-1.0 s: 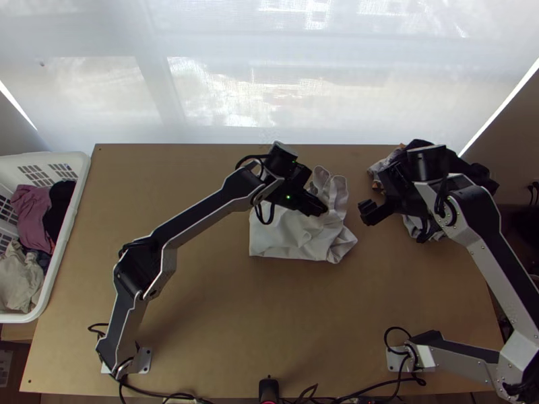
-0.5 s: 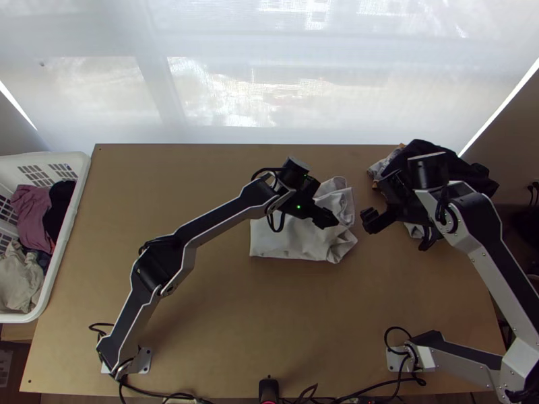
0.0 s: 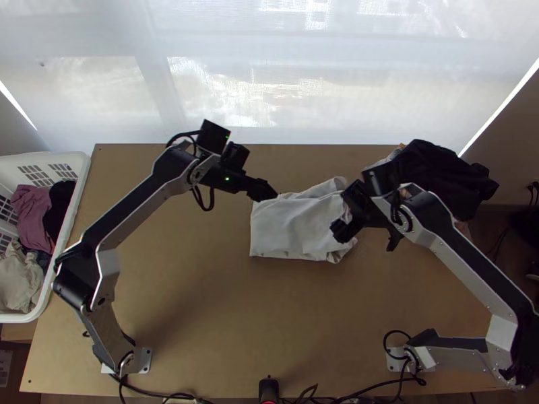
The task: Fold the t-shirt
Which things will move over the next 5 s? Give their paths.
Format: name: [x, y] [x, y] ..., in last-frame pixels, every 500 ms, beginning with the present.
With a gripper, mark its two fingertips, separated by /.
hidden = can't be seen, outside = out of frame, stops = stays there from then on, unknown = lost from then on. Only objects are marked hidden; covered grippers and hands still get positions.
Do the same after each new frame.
light grey t-shirt: [303, 223] [303, 223] [303, 223] [303, 223] [303, 223] [303, 223] [304, 221] [310, 212] [334, 187] [383, 158] [469, 131]
robot's left gripper: [261, 192]/[281, 200] [254, 223]/[273, 234] [263, 233]/[280, 244] [252, 225]/[270, 235] [205, 196]/[227, 204] [172, 200]/[195, 205] [164, 202]/[188, 206] [160, 204]/[183, 207] [151, 209]/[175, 211] [148, 214]/[172, 216] [148, 219]/[172, 221]
robot's right gripper: [329, 225]/[352, 202] [299, 238]/[317, 216] [303, 243]/[321, 224] [294, 240]/[312, 216] [288, 270]/[297, 240] [289, 269]/[295, 240] [290, 255]/[297, 228] [298, 219]/[300, 215] [319, 173]/[322, 170] [383, 136]/[387, 133] [486, 105]/[491, 103]

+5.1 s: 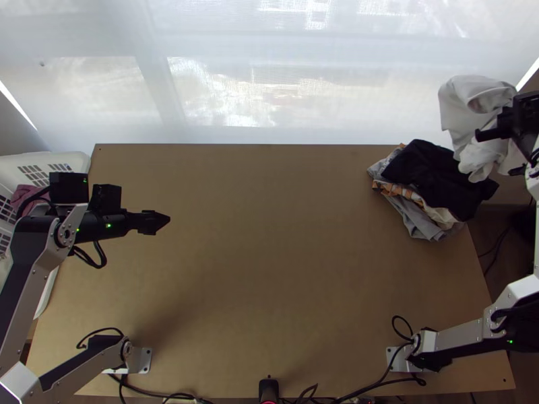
light grey t-shirt: [486, 125] [483, 145] [443, 165] [441, 170] [442, 171] [443, 173] [445, 177] [447, 178] stops
robot's left gripper: [148, 220]/[172, 221] [146, 224]/[169, 224] [141, 225]/[165, 225] [140, 227]/[164, 227] [140, 231]/[163, 231] [138, 240]/[162, 239] [135, 243]/[160, 241] [132, 237]/[157, 237] [115, 233]/[145, 237] [85, 238]/[121, 239] [98, 252]/[131, 251]
robot's right gripper: [505, 101]/[510, 99] [489, 124]/[493, 123] [421, 171]/[424, 169] [425, 195]/[451, 184] [438, 173]/[473, 163] [414, 166]/[444, 159] [402, 197]/[428, 193] [419, 173]/[450, 169] [411, 157]/[450, 149] [399, 223]/[437, 217] [400, 242]/[435, 243]

